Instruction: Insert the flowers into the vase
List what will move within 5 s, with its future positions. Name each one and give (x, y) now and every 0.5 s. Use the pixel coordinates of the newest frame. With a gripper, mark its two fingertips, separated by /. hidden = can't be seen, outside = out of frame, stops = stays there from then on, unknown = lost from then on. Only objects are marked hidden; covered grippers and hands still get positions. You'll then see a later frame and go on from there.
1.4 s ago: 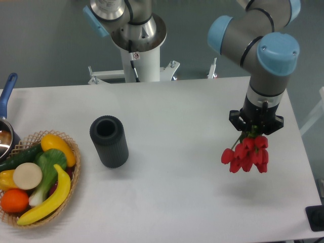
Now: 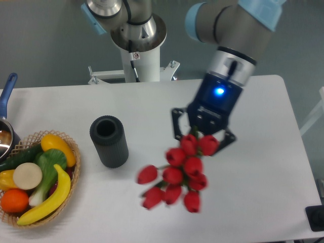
bouquet of red tulips: (178, 173) (126, 112) (90, 93) (81, 100) (78, 111) (80, 120) (84, 127) (93, 122) (94, 119) (93, 116) (92, 114)
gripper: (190, 167)/(190, 167) (126, 106)/(126, 106) (93, 94)/(93, 94) (77, 104)/(77, 104) (83, 115)/(83, 115) (85, 123)/(83, 121) (101, 137)/(82, 109) (109, 137)/(90, 111) (127, 138)/(106, 116) (168, 125)/(141, 107) (229, 130)/(198, 121)

